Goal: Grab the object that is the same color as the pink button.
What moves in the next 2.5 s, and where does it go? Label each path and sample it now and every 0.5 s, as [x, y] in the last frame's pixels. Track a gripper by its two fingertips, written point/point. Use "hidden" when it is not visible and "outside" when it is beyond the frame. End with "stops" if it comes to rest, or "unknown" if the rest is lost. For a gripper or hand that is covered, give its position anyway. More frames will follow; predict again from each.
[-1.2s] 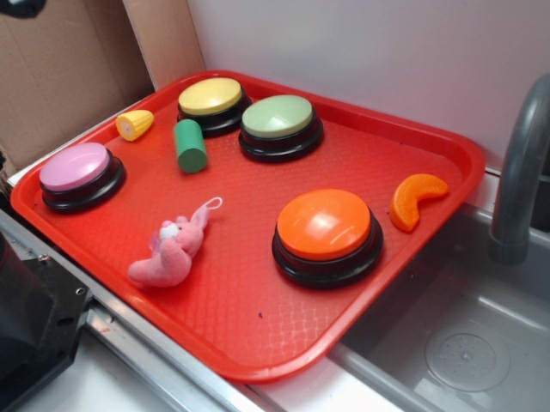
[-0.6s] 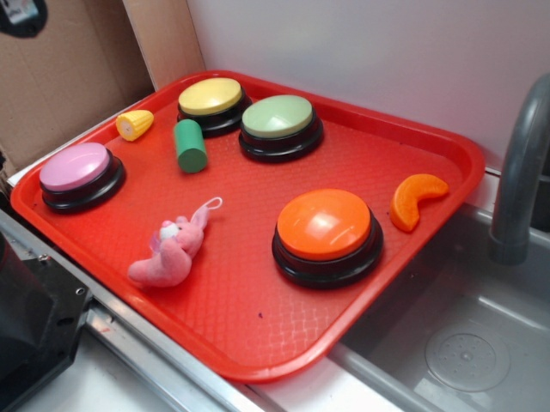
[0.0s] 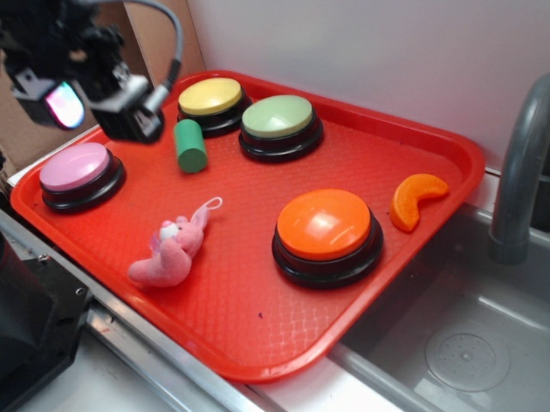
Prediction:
pink plush bunny: [171, 252] [171, 252] [171, 252] [167, 252] [144, 205] [113, 108]
robot's right gripper: [82, 130]/[144, 138] [127, 201]/[187, 213] [146, 240]/[205, 253] [160, 256]/[215, 268] [152, 232]/[189, 239] [121, 122]/[153, 128]

